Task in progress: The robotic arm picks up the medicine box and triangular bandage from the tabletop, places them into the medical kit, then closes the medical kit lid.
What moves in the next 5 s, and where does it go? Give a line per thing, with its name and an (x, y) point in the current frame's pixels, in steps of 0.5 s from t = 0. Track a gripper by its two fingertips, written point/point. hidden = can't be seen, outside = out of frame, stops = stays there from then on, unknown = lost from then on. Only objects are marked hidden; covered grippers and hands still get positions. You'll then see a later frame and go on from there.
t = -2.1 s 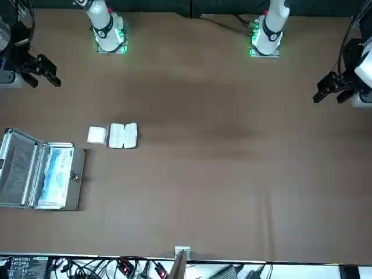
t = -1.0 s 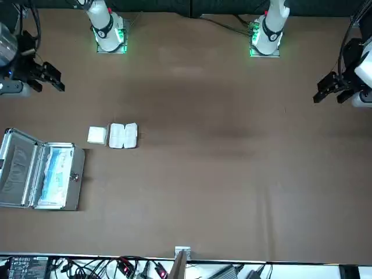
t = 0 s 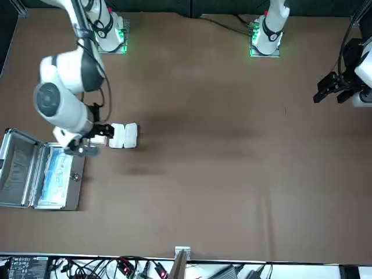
white folded triangular bandage: (123, 136) (123, 136) (123, 136) (123, 136) (123, 136) (123, 136) (121, 138) (105, 142) (76, 147) (56, 151) (54, 155)
left gripper: (112, 137)/(94, 139) (128, 144)/(110, 144) (139, 141)/(121, 141) (140, 139)/(126, 139) (138, 138)/(127, 138) (135, 137)/(129, 137) (132, 139)/(128, 138) (117, 140)/(112, 140) (89, 140)/(84, 140) (67, 145)/(63, 145) (61, 154)/(57, 153)

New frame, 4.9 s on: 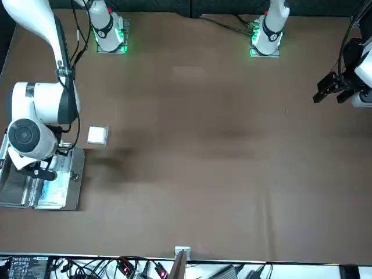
white folded triangular bandage: (53, 155) (54, 159) (55, 161) (56, 163) (56, 163) (56, 163) stops
left gripper: (62, 153)/(57, 152) (61, 156)/(56, 156) (61, 158)/(56, 158) (62, 160)/(58, 160) (67, 162)/(54, 159) (76, 157)/(59, 155) (85, 149)/(68, 149) (99, 144)/(81, 144) (113, 144)/(96, 141) (113, 144)/(97, 138) (110, 143)/(96, 137)

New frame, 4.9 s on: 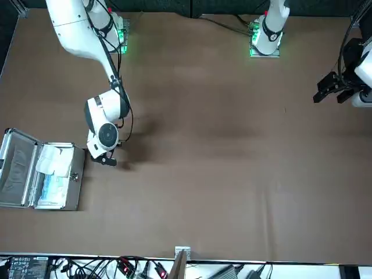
small white medicine box: (97, 135) (97, 135) (97, 135) (97, 135) hidden hidden (39, 174) (38, 189) (36, 194) (34, 192) (32, 189)
left gripper: (111, 144)/(95, 137) (108, 142)/(97, 137) (105, 141)/(98, 137) (104, 141)/(98, 139) (97, 149)/(91, 147) (72, 157)/(65, 158) (45, 167)/(38, 170) (36, 181)/(30, 187) (38, 186)/(31, 192) (35, 185)/(29, 190) (34, 183)/(27, 188)

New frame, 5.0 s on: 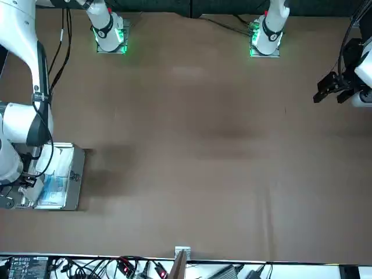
small white medicine box: (32, 189) (33, 185) (36, 184) (40, 184) (44, 185) (46, 185) (46, 185) (46, 185) (46, 185) (46, 185) hidden
silver medical kit lid: (18, 169) (18, 169) (18, 169) (18, 169) (18, 169) (18, 169) (18, 169) (18, 169) (18, 169) (19, 168) (32, 171)
left gripper: (34, 183)/(27, 188) (35, 180)/(29, 184) (40, 180)/(34, 184) (43, 181)/(35, 184) (47, 183)/(35, 184) (45, 177)/(29, 177) (28, 164)/(8, 164) outside outside outside outside

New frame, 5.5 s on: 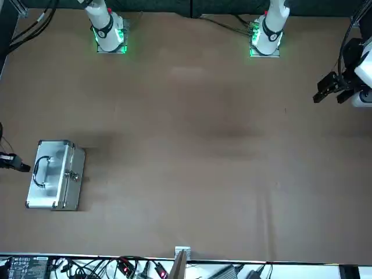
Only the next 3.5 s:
left gripper: (30, 169)/(27, 171) (37, 169)/(33, 171) (46, 159)/(39, 161) (61, 143)/(41, 144) (64, 121)/(42, 123) (65, 101)/(42, 103) (61, 88)/(37, 89) (57, 77)/(33, 77)

